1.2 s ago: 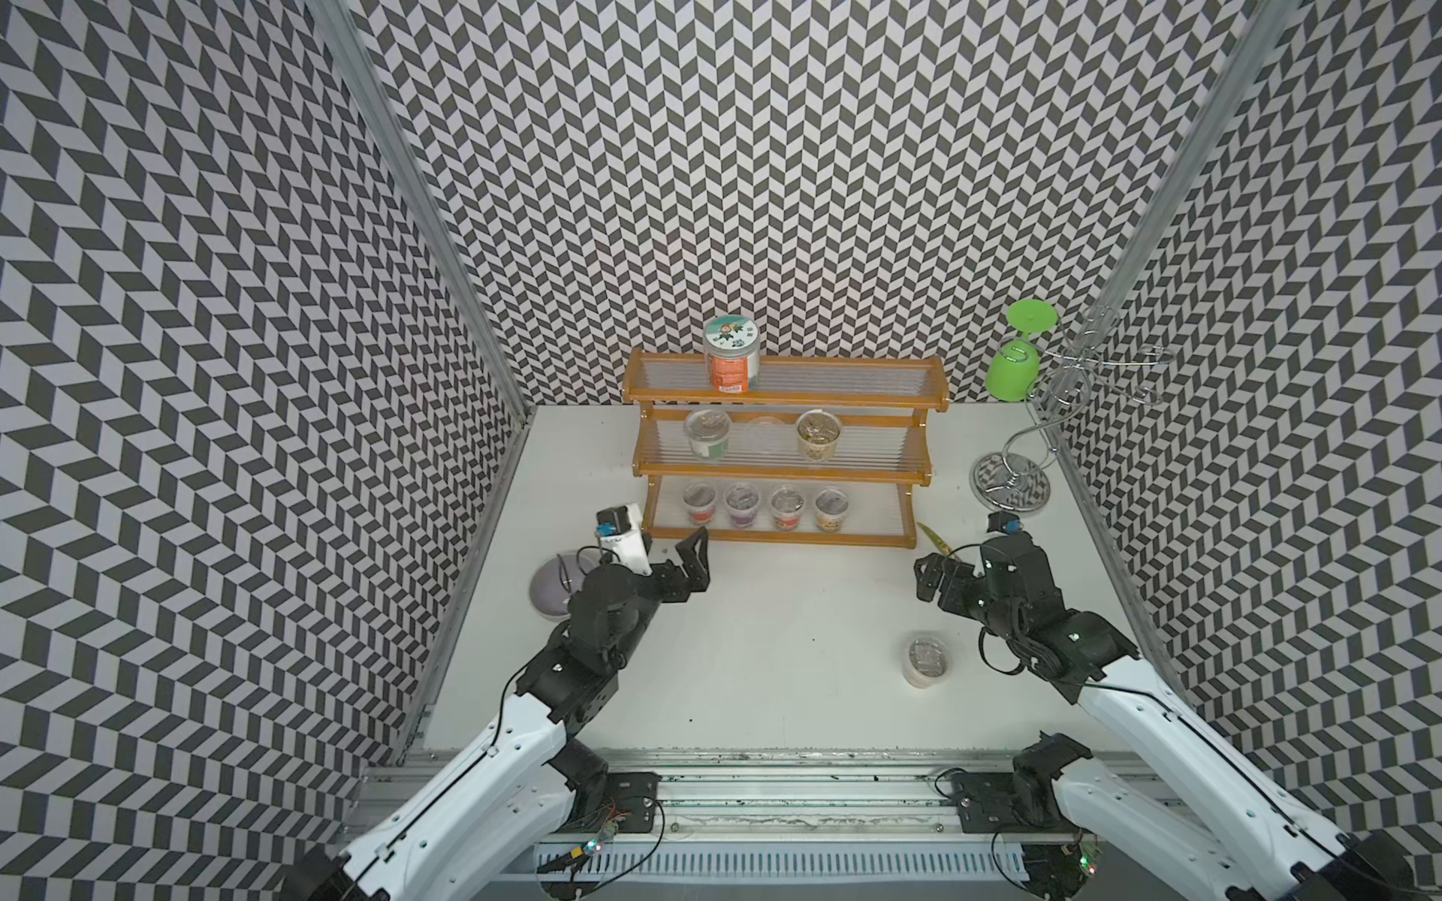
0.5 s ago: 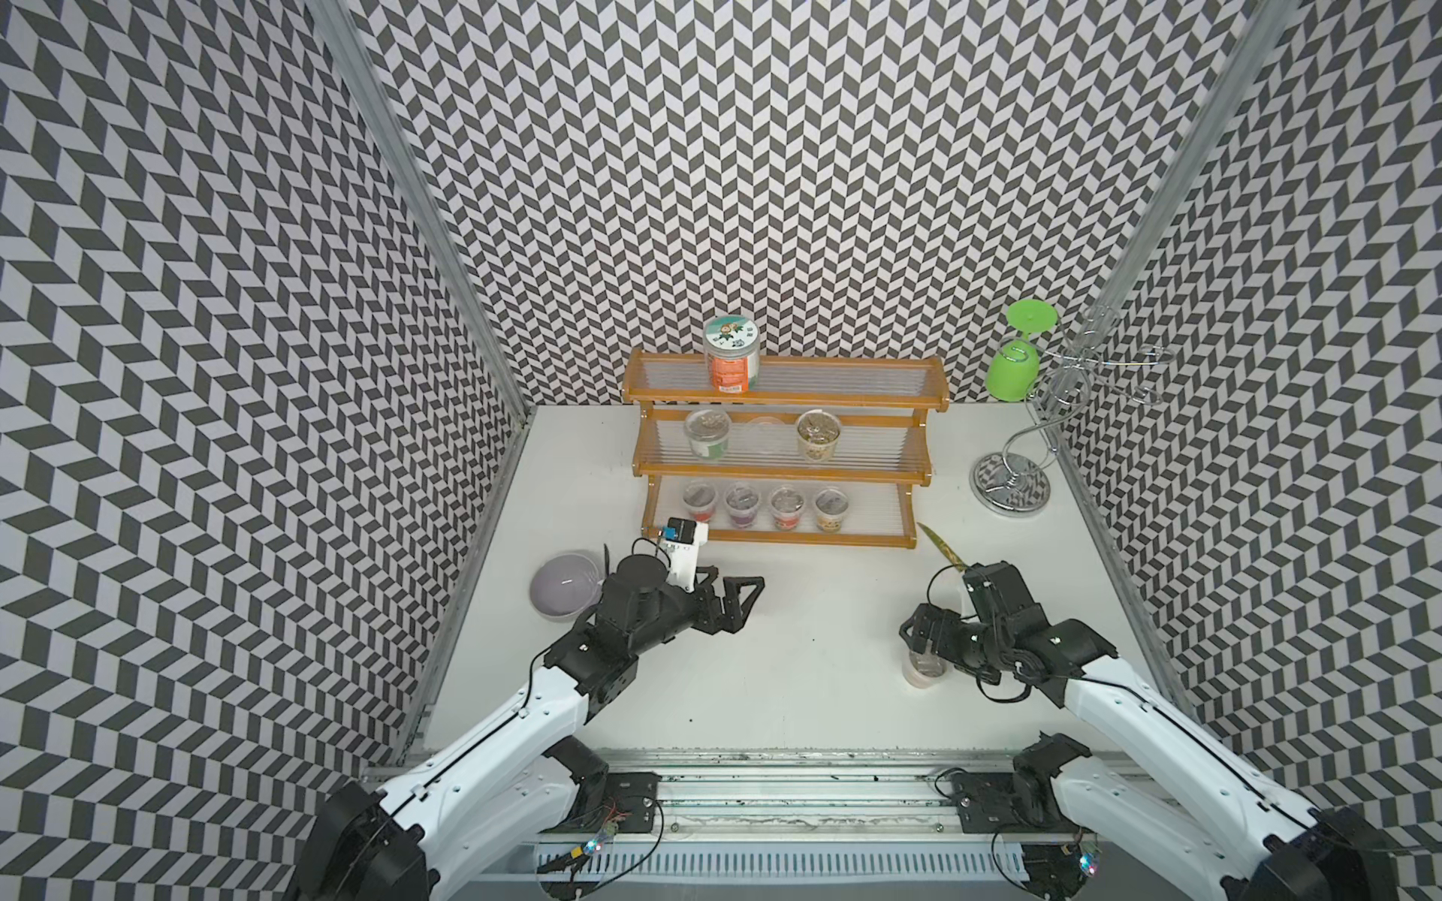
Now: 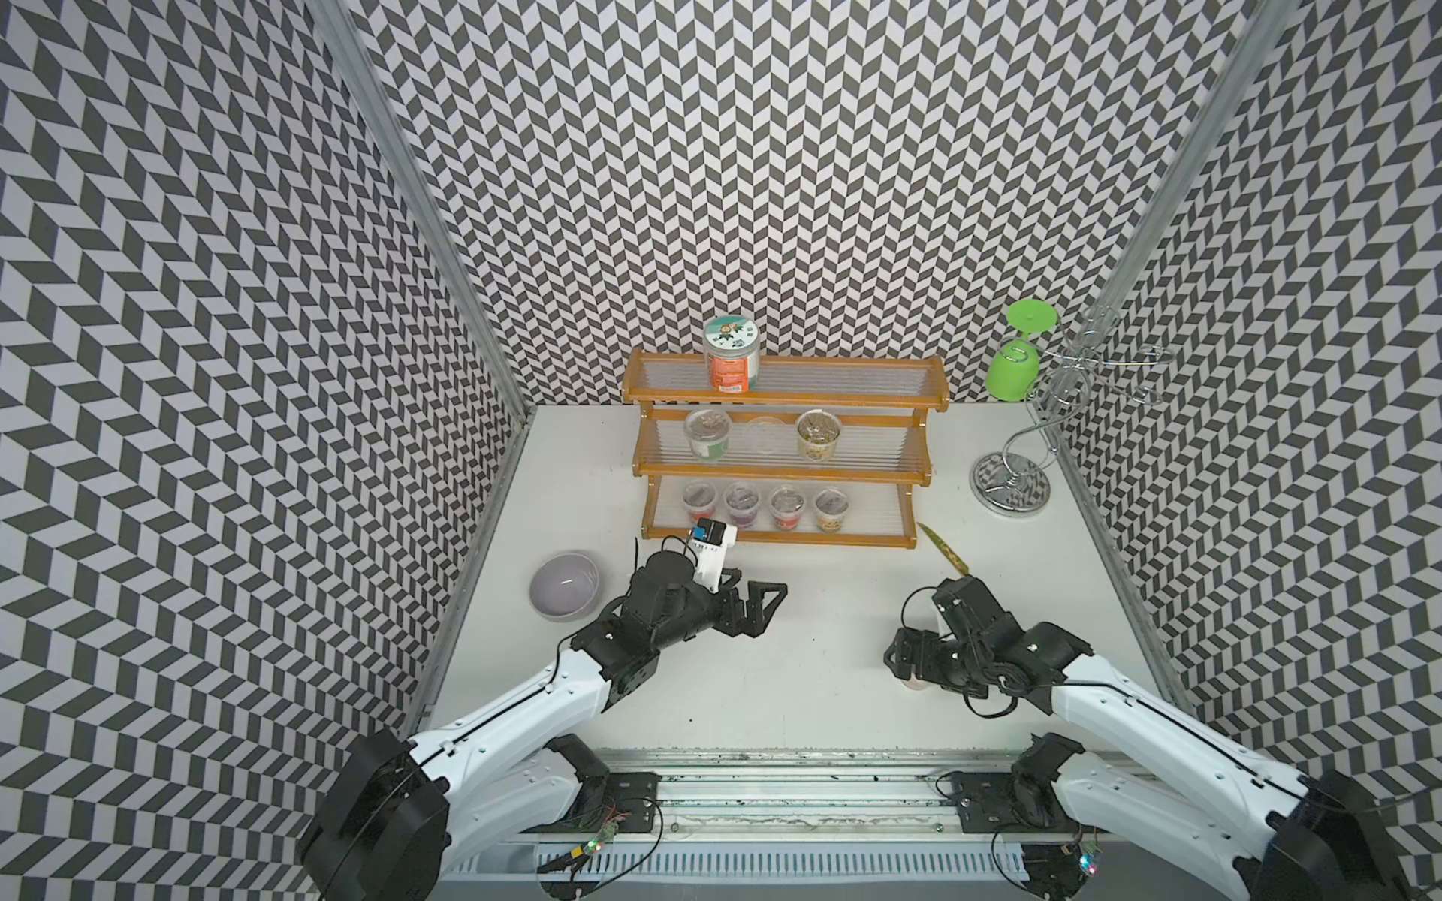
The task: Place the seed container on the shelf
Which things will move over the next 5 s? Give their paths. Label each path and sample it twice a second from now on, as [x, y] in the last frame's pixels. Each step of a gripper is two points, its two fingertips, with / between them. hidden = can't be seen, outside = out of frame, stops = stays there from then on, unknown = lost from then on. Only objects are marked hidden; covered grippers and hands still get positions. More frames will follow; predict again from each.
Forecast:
small clear seed container: [924, 660] [886, 651] [858, 646] [857, 651] [860, 648] [868, 645] [870, 640] [876, 612] [885, 545] [878, 530] [877, 515]
robot's left gripper: [742, 575]/[786, 590] [740, 568]/[786, 583] [735, 569]/[781, 584] [737, 572]/[783, 586] [734, 572]/[780, 586] [733, 572]/[779, 586] [733, 572]/[779, 586] [733, 573]/[780, 587] [771, 589]/[813, 613] [806, 576]/[849, 609] [808, 575]/[850, 608]
robot's right gripper: [886, 660]/[938, 673] [829, 627]/[875, 629] [847, 634]/[898, 633] [835, 658]/[884, 652] [841, 644]/[885, 639] [843, 648]/[885, 637] [847, 642]/[884, 630] [856, 610]/[895, 604] [861, 538]/[899, 538] [862, 524]/[900, 524] [862, 504]/[899, 505]

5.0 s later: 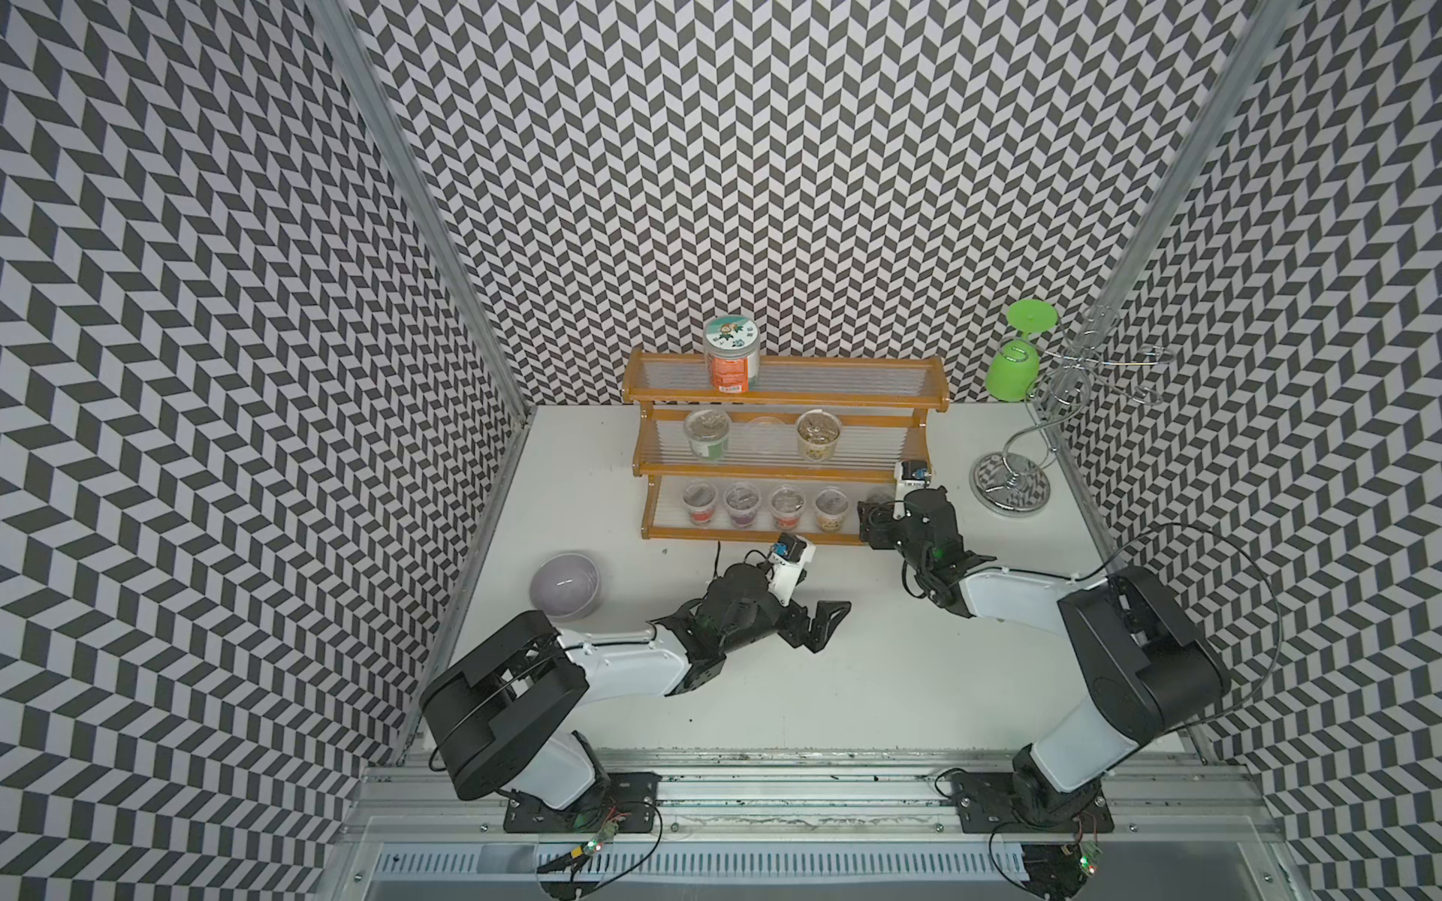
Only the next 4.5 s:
robot's left gripper: [808, 575]/[850, 608] [808, 576]/[850, 608] [807, 576]/[850, 608] [807, 577]/[850, 608] [800, 573]/[845, 603] [658, 493]/[717, 496] [533, 531]/[591, 507] [558, 529]/[615, 519] [566, 522]/[623, 514] [569, 520]/[625, 512]
robot's right gripper: [861, 503]/[899, 504] [860, 504]/[896, 505] [857, 503]/[894, 503] [857, 504]/[895, 505] [862, 502]/[908, 502] [935, 486]/[998, 494] [979, 513]/[1042, 529] [962, 517]/[1022, 521] stops

